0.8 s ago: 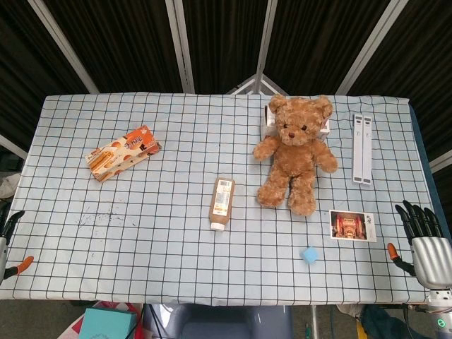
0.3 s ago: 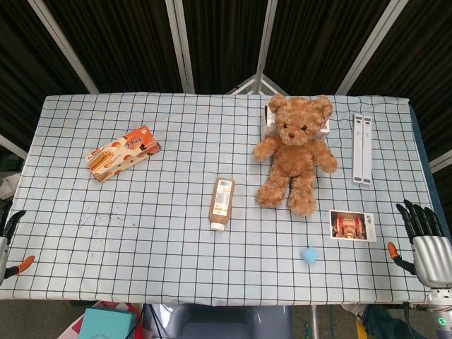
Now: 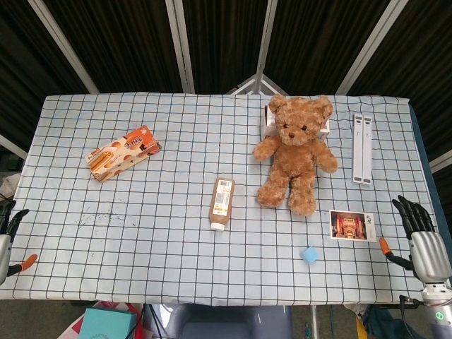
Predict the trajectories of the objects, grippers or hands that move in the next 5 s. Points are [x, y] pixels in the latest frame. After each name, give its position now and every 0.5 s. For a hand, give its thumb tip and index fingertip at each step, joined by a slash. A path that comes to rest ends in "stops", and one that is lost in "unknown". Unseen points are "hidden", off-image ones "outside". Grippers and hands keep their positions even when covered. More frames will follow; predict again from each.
right robot hand: [381, 239]/[393, 200] [355, 204]/[366, 169] [337, 172]/[343, 150] [335, 177]/[340, 154] [332, 181]/[337, 155] [324, 177]/[333, 147] [320, 170]/[330, 142] [320, 166]/[327, 145] [321, 169]/[329, 149] stops

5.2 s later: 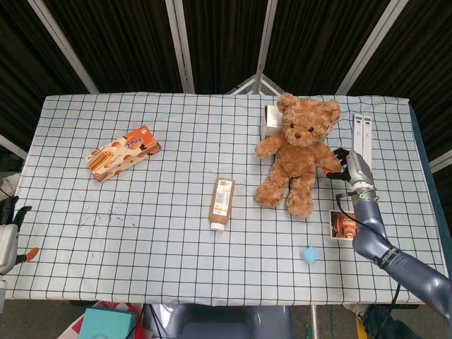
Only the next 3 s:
right robot hand: [325, 168]/[333, 151] [328, 169]/[337, 153] [328, 169]/[336, 153] [327, 170]/[335, 153] [326, 168]/[334, 151] [333, 182]/[345, 154] [357, 220]/[365, 184]

